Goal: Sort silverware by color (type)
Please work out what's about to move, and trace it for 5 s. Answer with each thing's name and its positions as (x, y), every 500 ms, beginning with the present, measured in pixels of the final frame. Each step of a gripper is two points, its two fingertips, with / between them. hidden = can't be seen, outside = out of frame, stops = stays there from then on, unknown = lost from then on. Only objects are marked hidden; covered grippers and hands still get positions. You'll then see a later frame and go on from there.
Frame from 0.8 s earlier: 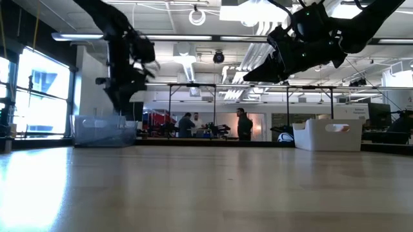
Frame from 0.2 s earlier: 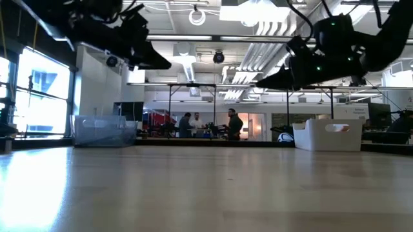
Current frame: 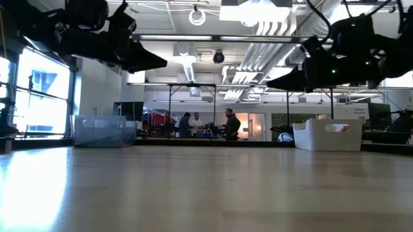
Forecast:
robot's left gripper: (168, 64)/(168, 63) (150, 63)/(150, 63) (132, 65)/(132, 65) (125, 59)/(125, 59) (116, 55)/(116, 55) (113, 51)/(113, 51) (113, 61)/(113, 61) (113, 67)/(113, 67) stops
robot's right gripper: (264, 85)/(264, 85) (291, 92)/(291, 92) (303, 87)/(303, 87) (310, 81)/(310, 81) (313, 72)/(313, 72) stops

